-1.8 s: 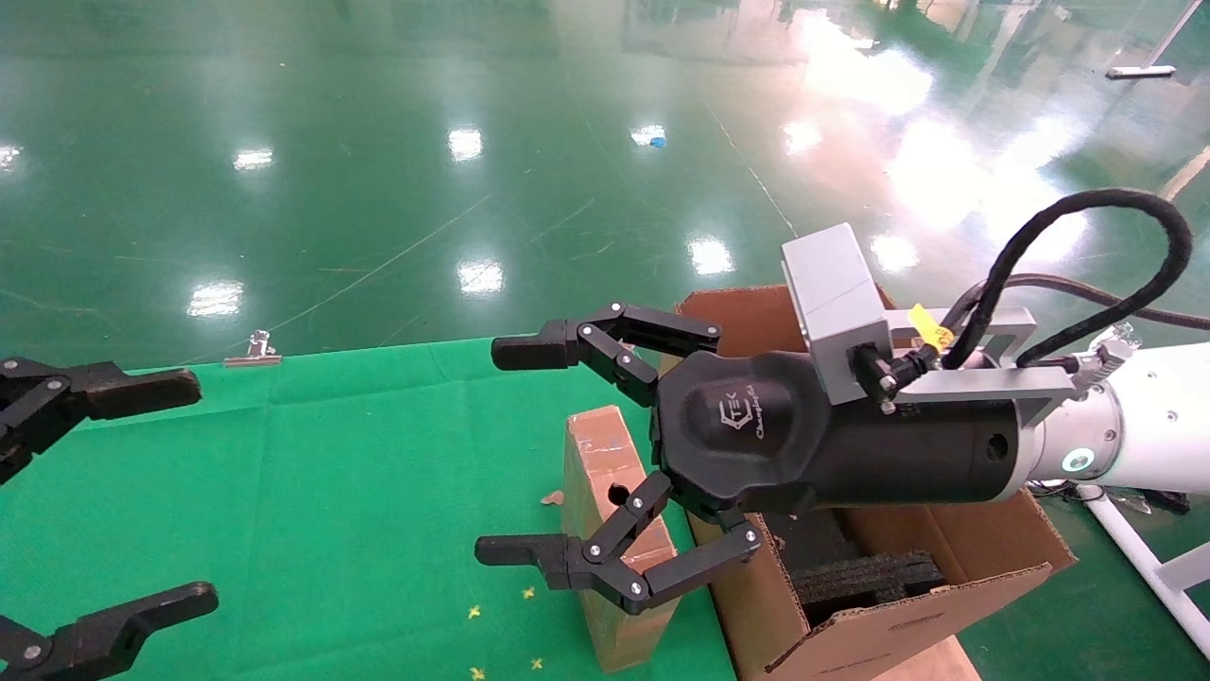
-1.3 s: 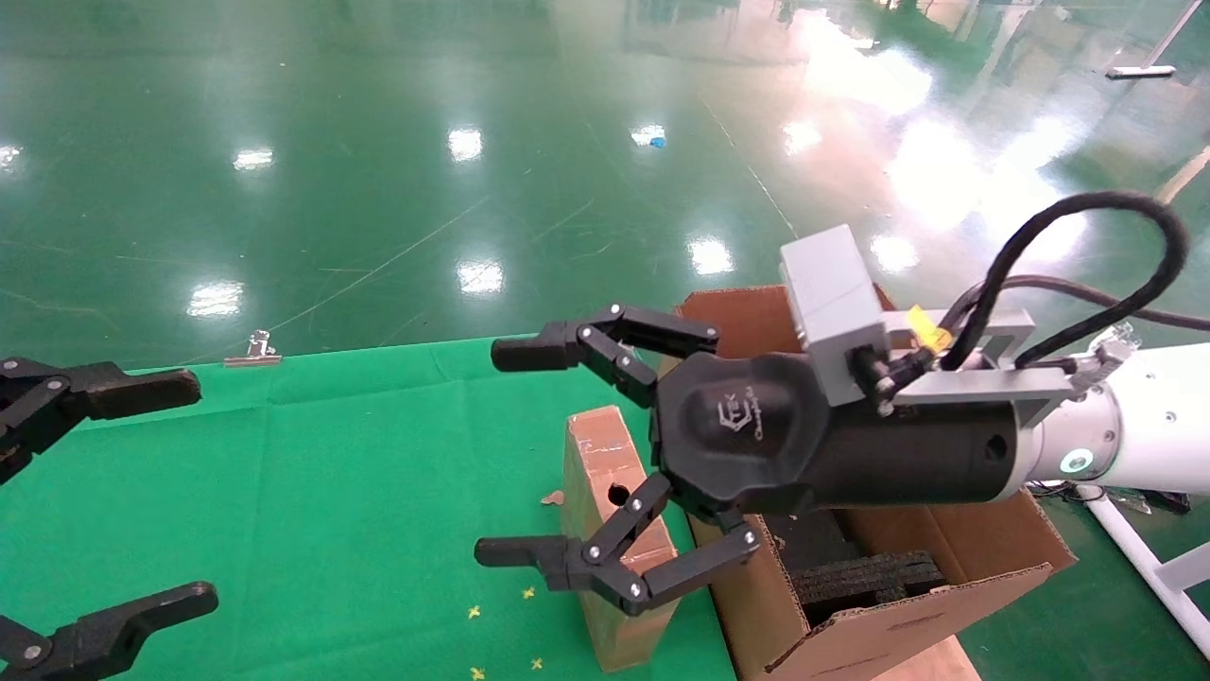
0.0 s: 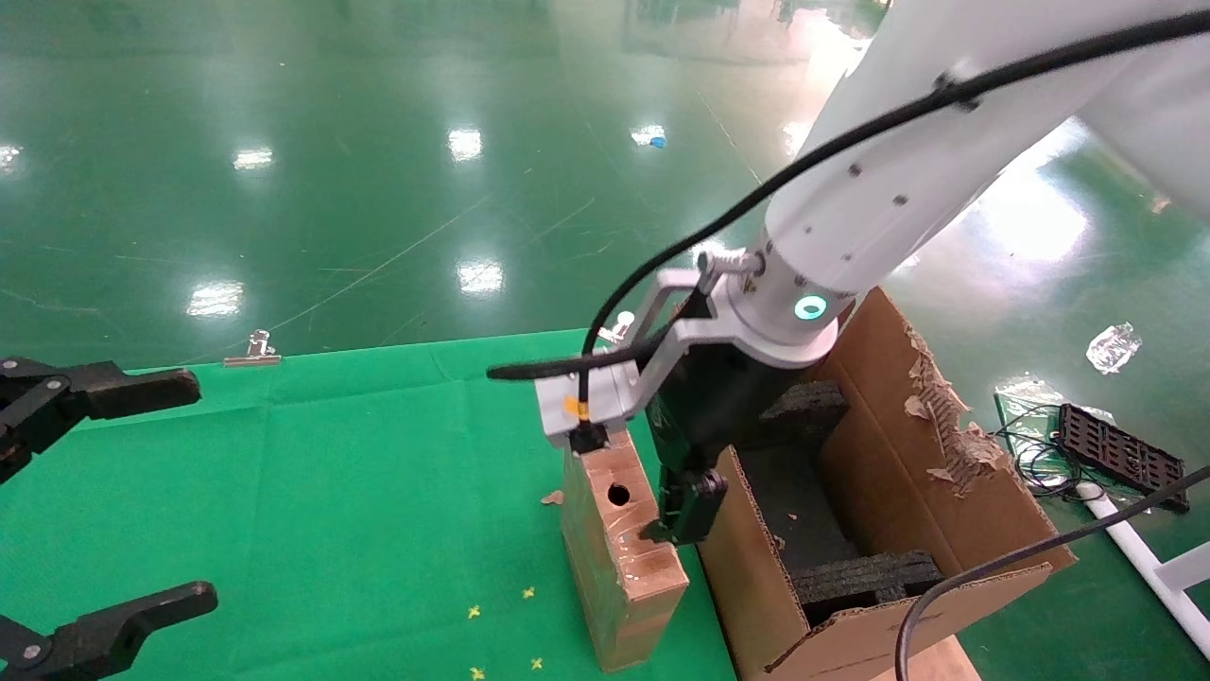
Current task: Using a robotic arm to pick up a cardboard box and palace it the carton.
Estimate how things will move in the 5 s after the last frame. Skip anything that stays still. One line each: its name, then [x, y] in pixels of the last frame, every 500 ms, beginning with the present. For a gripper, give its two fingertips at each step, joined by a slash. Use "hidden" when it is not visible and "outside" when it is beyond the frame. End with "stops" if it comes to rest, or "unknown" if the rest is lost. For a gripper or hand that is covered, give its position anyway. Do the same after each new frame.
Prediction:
small taped cardboard box: [620, 537] [620, 537] [620, 537] [620, 537] [620, 498] [621, 401] [622, 303] [831, 255] [907, 378] [904, 436] [892, 465]
robot's left gripper: outside/[43, 479] outside/[43, 479] outside/[43, 479] outside/[43, 479] outside/[47, 480] [77, 655]/[70, 495] [102, 598]/[97, 530] [106, 570]/[104, 553] [106, 568]/[105, 555] [103, 590]/[99, 535] [84, 643]/[76, 501]
robot's right gripper: [629, 539]/[605, 448] [637, 549]/[630, 458] [607, 537]/[654, 476] [593, 547]/[648, 497] [603, 558]/[653, 509] [621, 551]/[653, 519] [629, 403]/[643, 392] [815, 252]/[828, 248] [901, 380]/[915, 376] [902, 443]/[915, 440] [895, 476]/[908, 473]

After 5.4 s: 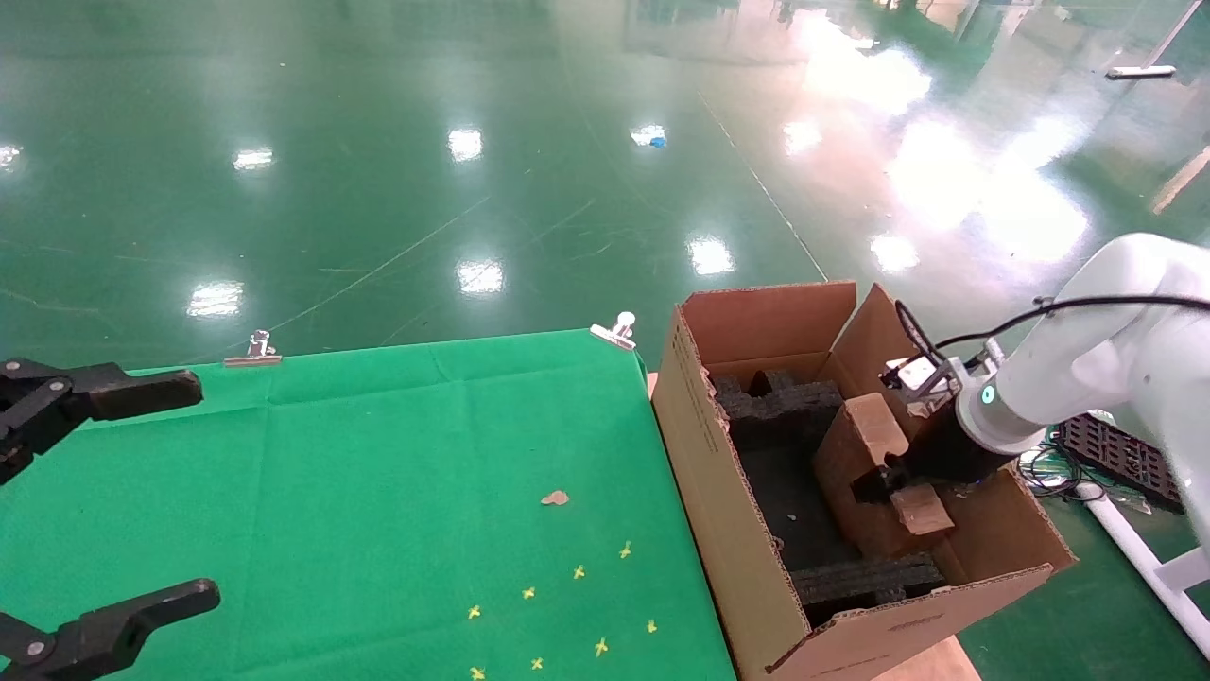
small taped cardboard box: [881, 479] [880, 478] [872, 484] [856, 498] stops
robot's right gripper: [882, 494]/[894, 491] [884, 490]/[895, 487] [882, 490]/[906, 484] [858, 449]/[904, 437] [850, 273]/[910, 256] [800, 239]/[857, 219] [654, 315]/[696, 286] [553, 375]/[586, 326] [504, 443]/[525, 352] [504, 554]/[510, 399] [506, 564]/[510, 403]

